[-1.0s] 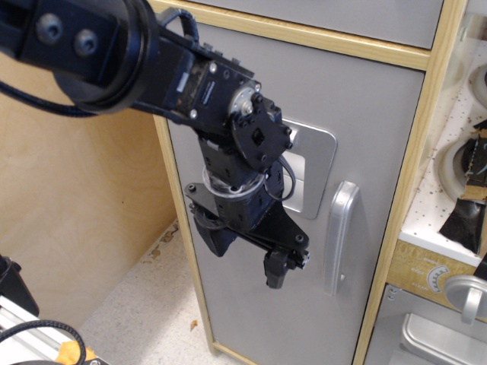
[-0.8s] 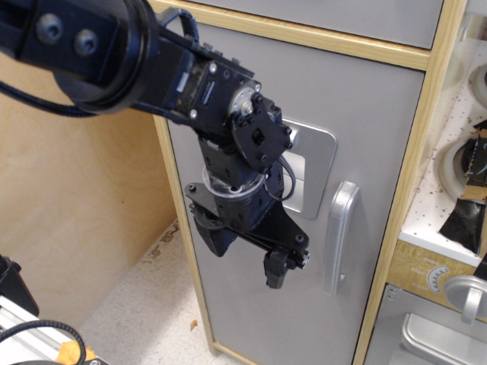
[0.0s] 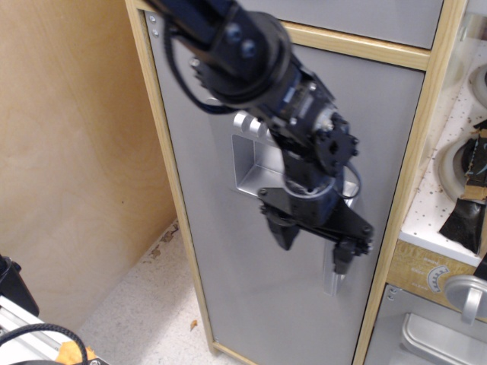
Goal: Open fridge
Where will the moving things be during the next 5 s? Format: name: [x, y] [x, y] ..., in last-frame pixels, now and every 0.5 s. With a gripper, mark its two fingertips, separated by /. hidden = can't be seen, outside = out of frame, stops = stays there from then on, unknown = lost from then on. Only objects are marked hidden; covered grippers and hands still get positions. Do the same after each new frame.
grey toy fridge door: [282, 207] [282, 207] [282, 207] [276, 212] [263, 227] [259, 229] [261, 228] [262, 227] [262, 227] [252, 233] [242, 239]
black robot gripper: [287, 249]/[340, 274] [312, 239]/[359, 260] [322, 234]/[348, 246] [309, 259]/[338, 272] [280, 328]/[326, 349] [319, 356]/[379, 362] [403, 337]/[471, 363] [413, 290]/[482, 322] [374, 268]/[437, 302] [329, 261]/[389, 292] [282, 245]/[339, 271]

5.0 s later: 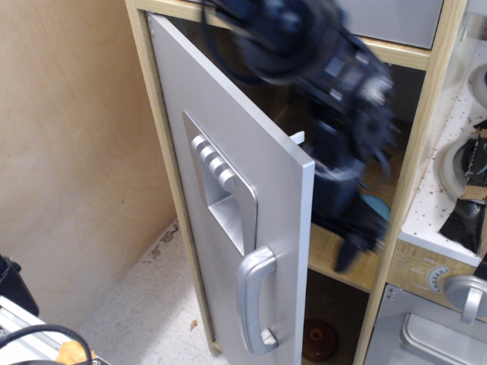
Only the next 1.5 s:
grey toy fridge door: [242, 239] [217, 245] [162, 251] [123, 248]
black robot gripper: [282, 245]/[339, 271] [240, 209]/[295, 233] [189, 199]/[245, 224] [151, 192]/[206, 216]

